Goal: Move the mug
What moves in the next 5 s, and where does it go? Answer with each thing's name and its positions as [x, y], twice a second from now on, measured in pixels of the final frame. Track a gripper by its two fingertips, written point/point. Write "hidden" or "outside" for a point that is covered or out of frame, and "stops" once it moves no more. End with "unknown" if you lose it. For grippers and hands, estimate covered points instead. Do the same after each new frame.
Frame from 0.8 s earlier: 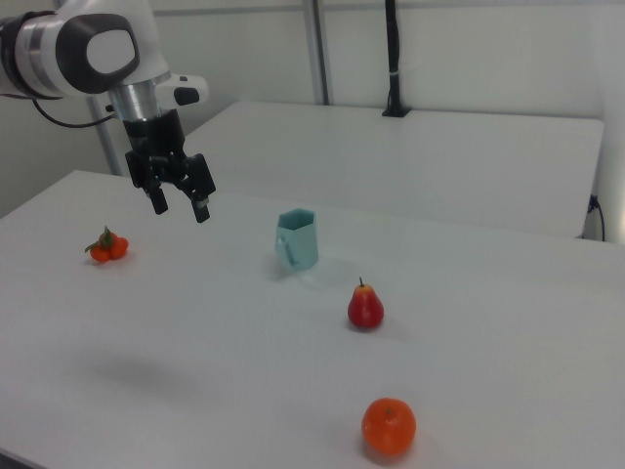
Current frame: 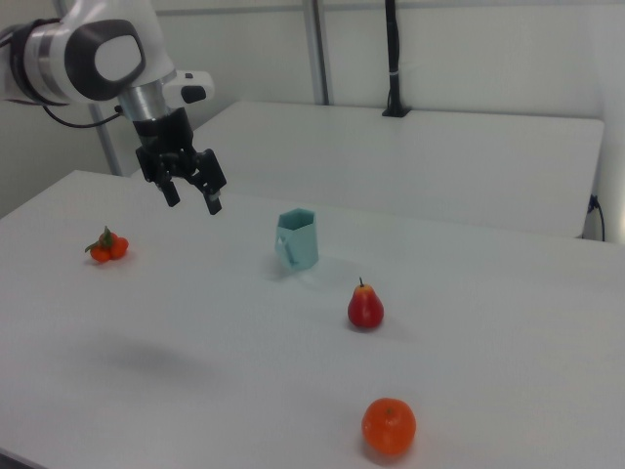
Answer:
light blue mug: [297, 240] [297, 240] [297, 240] [297, 239] [296, 233] [295, 227] [254, 263] [230, 284] [219, 295] [207, 307] [203, 311]
gripper: [216, 212]/[178, 205] [252, 222]/[215, 216] [282, 239]/[247, 232] [295, 255]/[267, 247] [288, 253]/[279, 251] [287, 240]/[277, 238] [255, 262]/[246, 259] [198, 307]/[189, 305] [199, 319]/[172, 312] [199, 274]/[166, 271] [188, 207]/[150, 202]

